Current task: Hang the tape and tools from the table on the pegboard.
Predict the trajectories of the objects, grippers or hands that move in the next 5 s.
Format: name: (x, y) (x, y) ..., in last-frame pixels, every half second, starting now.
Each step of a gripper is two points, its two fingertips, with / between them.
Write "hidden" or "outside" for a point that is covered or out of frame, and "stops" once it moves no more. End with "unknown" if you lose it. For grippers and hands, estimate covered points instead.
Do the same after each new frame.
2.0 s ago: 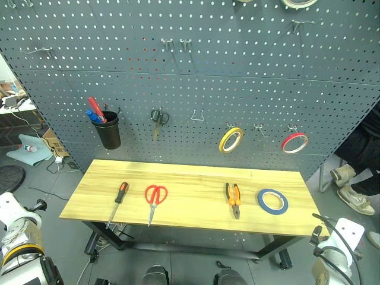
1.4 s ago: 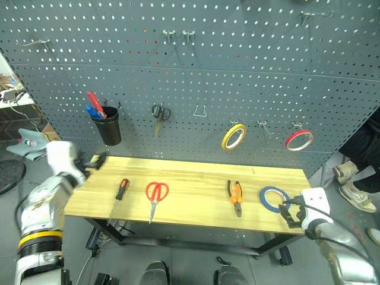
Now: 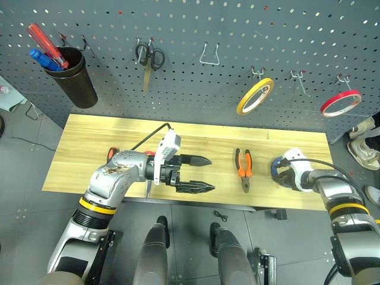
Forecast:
blue tape roll: (289, 171) (300, 157) (316, 97) (300, 98) (287, 86) (295, 88) (297, 88) (298, 88) (304, 89) stops
orange and black pliers: (244, 170) (246, 170) (241, 166) (243, 167) (240, 165) (246, 167) (247, 167) (242, 143) (208, 25) (229, 3) (226, 28)
red-handled scissors: (150, 170) (152, 171) (149, 171) (150, 170) (148, 170) (153, 168) (153, 168) (154, 168) (156, 166) stops
black and orange screwdriver: (107, 170) (109, 170) (104, 171) (106, 170) (103, 170) (110, 167) (110, 167) (111, 167) (113, 166) stops
left gripper: (216, 188)/(212, 163) (218, 163)/(213, 144) (226, 97)/(217, 91) (220, 116)/(211, 107) (191, 164)/(182, 148) (176, 185)/(167, 167) (176, 186)/(166, 167) (172, 170)/(163, 154) (154, 92)/(148, 88) (160, 57)/(154, 56) (161, 57)/(154, 56)
right gripper: (274, 178)/(281, 168) (281, 172)/(289, 164) (287, 117)/(296, 109) (273, 125)/(283, 117) (244, 168)/(265, 154) (234, 169)/(256, 163) (238, 168)/(254, 164) (235, 149)/(245, 145) (199, 45)/(213, 42) (221, 25)/(234, 22) (217, 49)/(229, 48)

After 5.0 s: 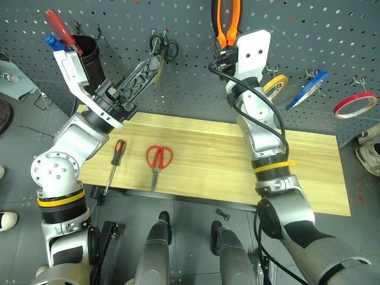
blue tape roll: (306, 91) (306, 91) (304, 90) (303, 89) (297, 87) (297, 87) hidden hidden hidden (295, 86) (303, 85)
orange and black pliers: (226, 28) (230, 37) (229, 37) (227, 36) (222, 36) (220, 35) (226, 36) (226, 37) (223, 37) (218, 37) (226, 31)
red-handled scissors: (157, 165) (157, 165) (157, 166) (157, 166) (154, 166) (157, 158) (158, 114) (156, 69) (156, 70) (154, 64) (157, 55)
left gripper: (161, 57)/(154, 56) (166, 124)/(149, 121) (161, 167)/(137, 164) (162, 178)/(142, 175) (160, 173)/(150, 172) (156, 167)/(150, 165) (153, 128)/(148, 128) (153, 91)/(147, 90) (156, 107)/(142, 105) (158, 138)/(122, 136) (126, 147)/(99, 144)
right gripper: (217, 49)/(229, 48) (218, 83)/(249, 66) (204, 163)/(214, 138) (207, 167)/(216, 142) (208, 163)/(219, 140) (207, 155)/(220, 130) (203, 101)/(223, 64) (199, 66)/(224, 35) (199, 84)/(222, 54) (197, 128)/(216, 104) (176, 146)/(190, 121)

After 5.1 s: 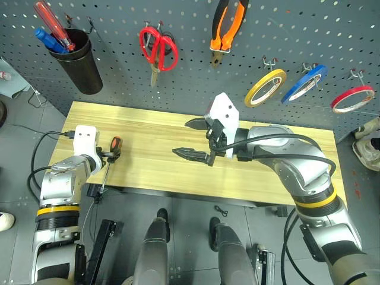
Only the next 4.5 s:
blue tape roll: (304, 84) (307, 83) (310, 84) (312, 87) hidden (323, 95) (319, 95) (308, 99) (288, 114) (261, 127)
orange and black pliers: (227, 30) (229, 29) (233, 29) (241, 31) (249, 32) (250, 33) (247, 36) (241, 46) (225, 73) (202, 98)
red-handled scissors: (157, 53) (158, 52) (160, 52) (168, 53) (174, 53) (176, 53) (175, 55) (176, 64) (172, 90) (159, 115)
black and orange screwdriver: (110, 162) (113, 150) (118, 136) (118, 107) hidden hidden (105, 24) (110, 42) (117, 74) (110, 104)
left gripper: (119, 148)/(95, 146) (124, 139)/(107, 137) (126, 122)/(114, 122) (123, 92)/(114, 91) outside outside (120, 29)/(96, 21) (175, 150)/(100, 109) (189, 186)/(146, 167) (190, 189)/(157, 175)
right gripper: (172, 150)/(185, 125) (177, 139)/(190, 113) (183, 126)/(198, 101) (183, 63)/(202, 42) (178, 16)/(204, 3) (183, 30)/(209, 12) (191, 60)/(215, 41) (215, 151)/(235, 136) (252, 177)/(275, 173) (261, 182)/(285, 180)

